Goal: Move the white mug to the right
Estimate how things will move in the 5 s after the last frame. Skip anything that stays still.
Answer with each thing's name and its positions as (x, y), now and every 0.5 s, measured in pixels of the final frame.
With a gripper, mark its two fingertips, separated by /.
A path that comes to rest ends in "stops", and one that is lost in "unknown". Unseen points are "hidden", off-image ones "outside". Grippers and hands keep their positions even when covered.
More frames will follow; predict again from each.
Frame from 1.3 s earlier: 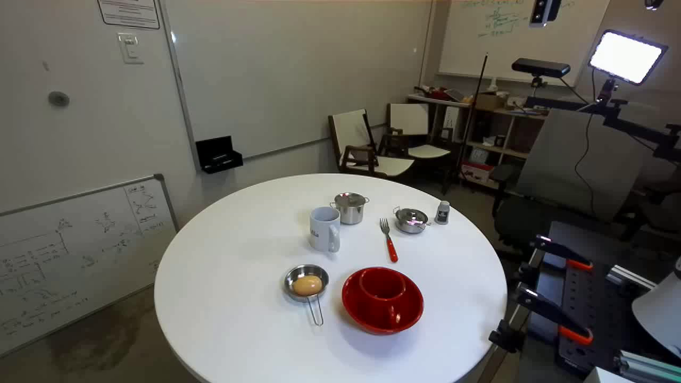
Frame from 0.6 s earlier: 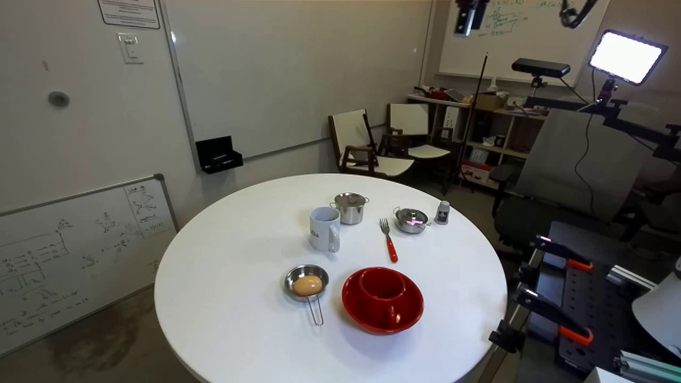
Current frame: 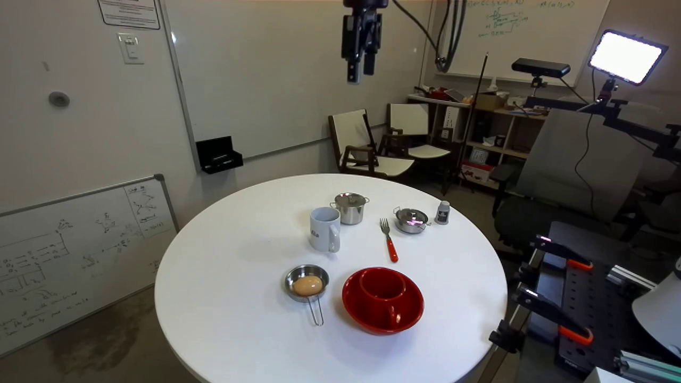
white mug: (326, 230) (326, 230) (326, 230) (326, 230) (326, 230) (326, 230) (326, 230) (326, 230) (326, 229) (323, 225) (323, 215)
gripper: (368, 74)/(353, 84) (345, 95)/(329, 107) (331, 112)/(318, 125) (327, 162)/(319, 178) (328, 195)/(324, 211) (330, 208)/(326, 224) (335, 211)/(329, 228) (334, 216)/(328, 233) (330, 225)/(327, 233) (324, 226)/(323, 228) (316, 201)/(314, 203)

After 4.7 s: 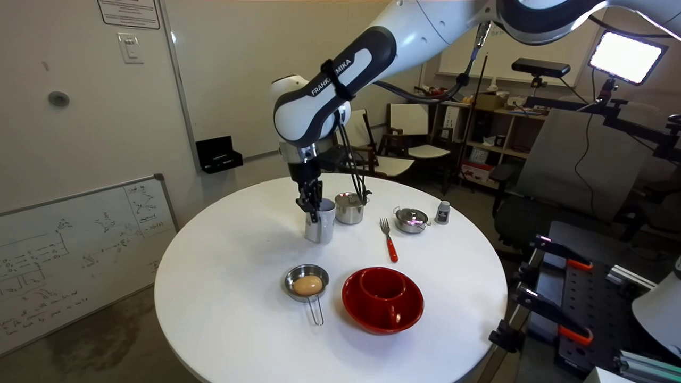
white mug: (320, 221) (325, 213) (343, 221) (359, 231) (366, 231) (373, 232) (365, 233) (360, 237) stops
gripper: (319, 220)/(318, 222) (318, 201)/(317, 203) (332, 221)/(329, 222) (358, 231)/(355, 232) (373, 231)/(370, 232) (369, 228)/(365, 229) (354, 228)/(351, 228) (351, 234)/(348, 235) (351, 234)/(348, 235) (356, 237)/(344, 238) (364, 235)/(335, 237)

